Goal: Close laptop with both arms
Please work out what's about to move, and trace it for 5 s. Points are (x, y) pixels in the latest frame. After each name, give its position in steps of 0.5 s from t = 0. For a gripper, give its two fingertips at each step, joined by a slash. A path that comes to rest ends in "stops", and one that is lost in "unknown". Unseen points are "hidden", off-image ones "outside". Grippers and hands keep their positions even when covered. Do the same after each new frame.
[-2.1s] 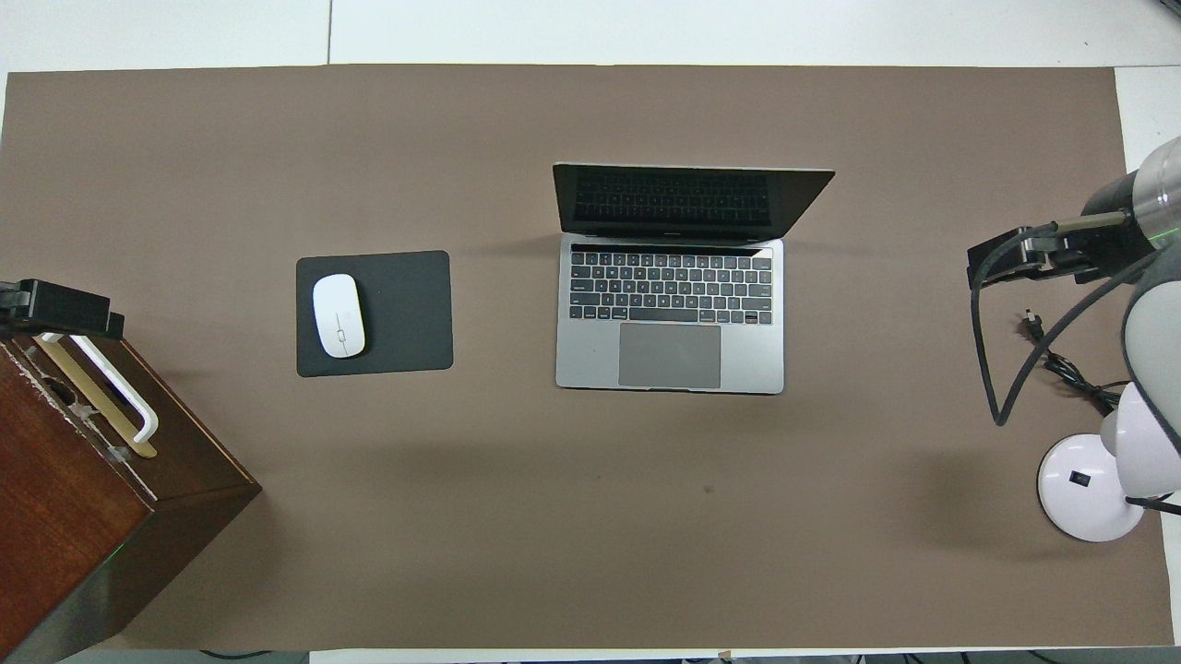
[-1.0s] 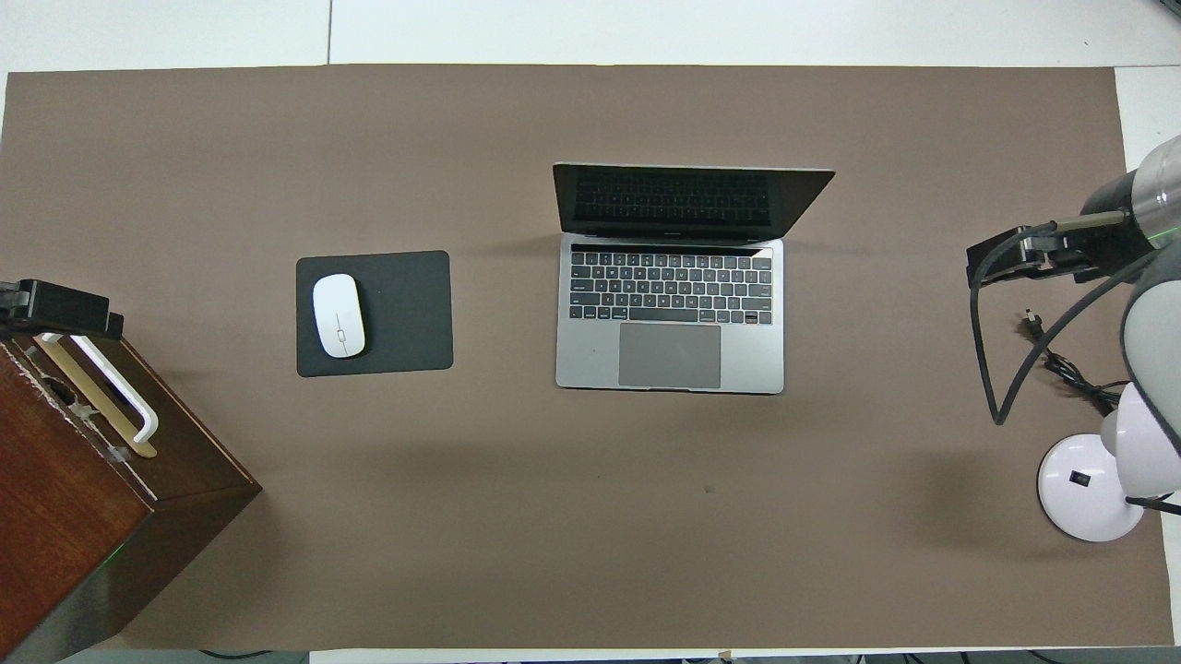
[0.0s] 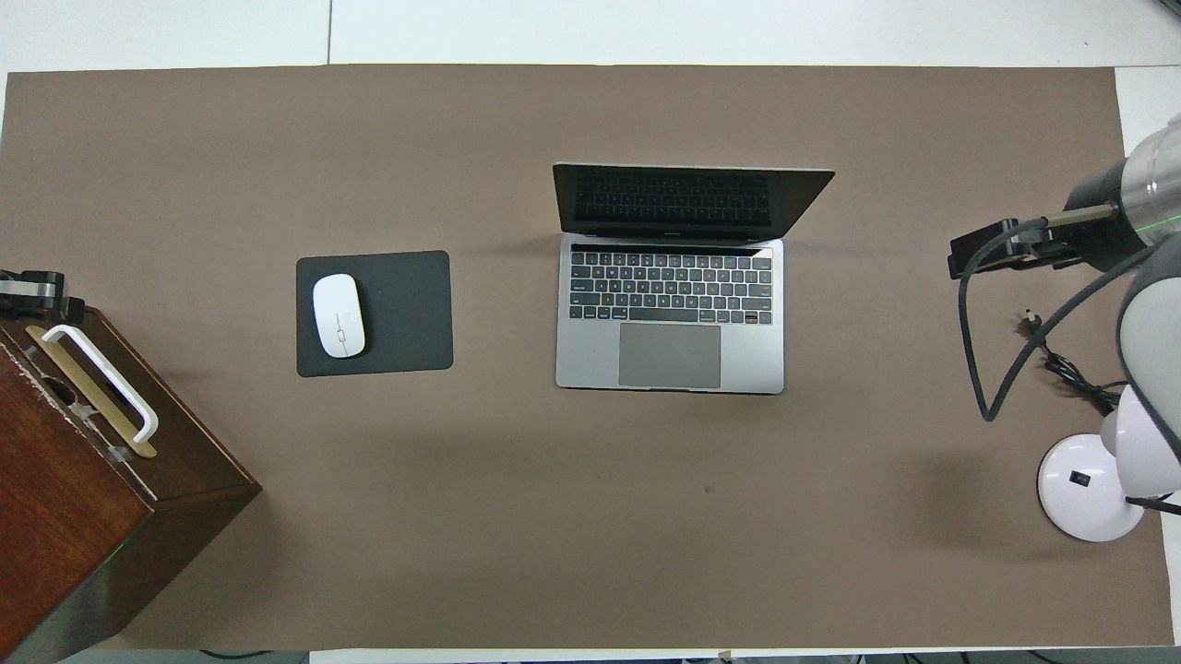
robot's left gripper: (73, 309)/(65, 310) (77, 287)/(77, 287) (103, 269)/(102, 269) (247, 298)/(246, 298) (389, 327)/(389, 327) (472, 327)/(471, 327) (514, 319)/(513, 319) (522, 313)/(521, 313) (544, 313)/(543, 313) (558, 319)/(558, 319) (572, 330)/(571, 330)
robot's right gripper: (1052, 257)/(957, 266) (1028, 224)/(936, 233) (945, 173)/(867, 195) (890, 141)/(861, 156) (829, 116)/(828, 116) (769, 111)/(768, 111) (751, 116)/(750, 117) (734, 141)/(734, 141) stops

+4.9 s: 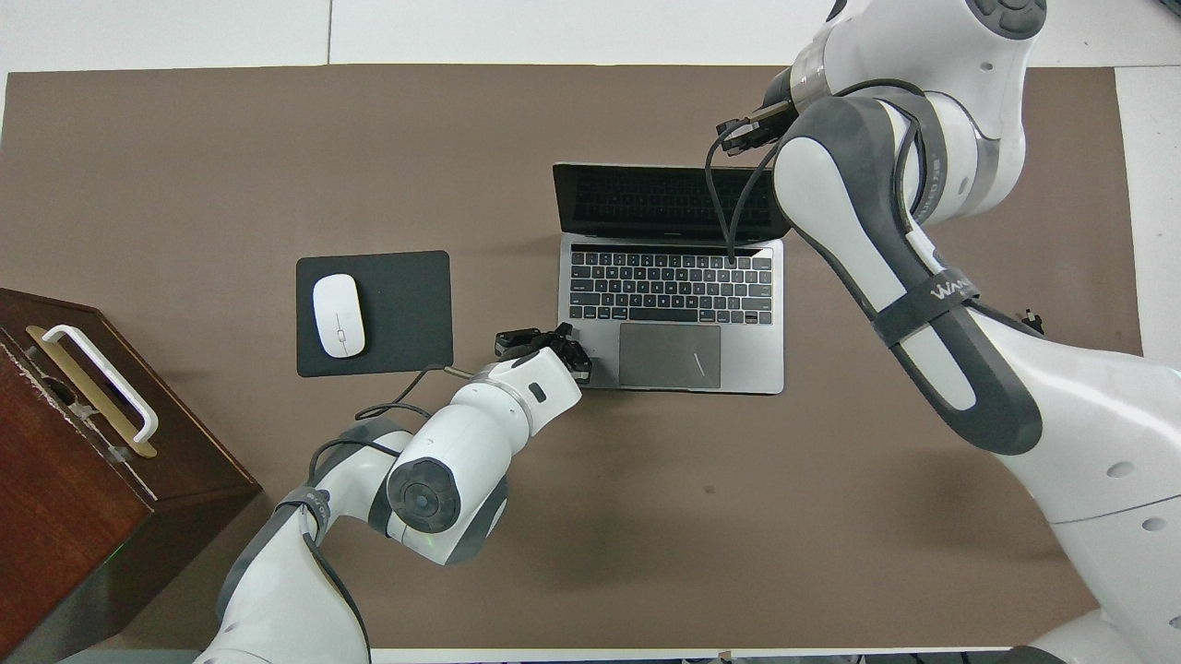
silver laptop: (677, 278) (677, 278) (677, 278) (677, 284) (676, 298) (674, 310) stops
robot's left gripper: (567, 326)/(567, 326) (579, 345)/(578, 344) stops
robot's right gripper: (732, 146)/(731, 146) (732, 147)/(731, 147) (731, 147)/(731, 147) (717, 167)/(716, 167) (707, 207)/(706, 207) (712, 245)/(712, 246) (717, 278)/(716, 278) (720, 290)/(720, 290) stops

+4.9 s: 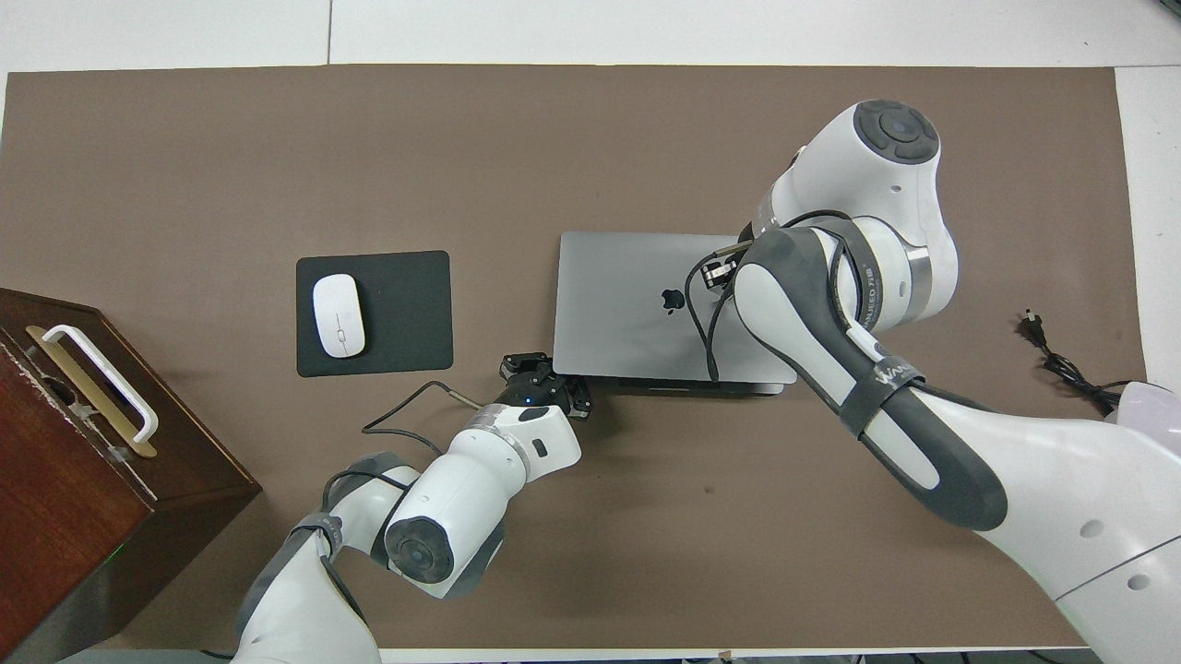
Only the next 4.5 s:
robot's left gripper: (572, 350)/(572, 350) (572, 350)/(571, 350) (555, 355)/(555, 355) (515, 387)/(514, 387) (418, 384)/(408, 381) (293, 356)/(213, 351) (142, 328)/(46, 341) (68, 321)/outside (96, 336)/outside (89, 340)/outside
robot's right gripper: (725, 291)/(725, 291) (747, 273)/(746, 273) (822, 266)/(772, 279) (906, 287)/(822, 310) (957, 303)/(865, 327) (1012, 302)/(919, 316) (1042, 294)/(947, 307) (1071, 285)/(973, 295) (1132, 284)/(1032, 285) (1137, 283)/(1037, 283)

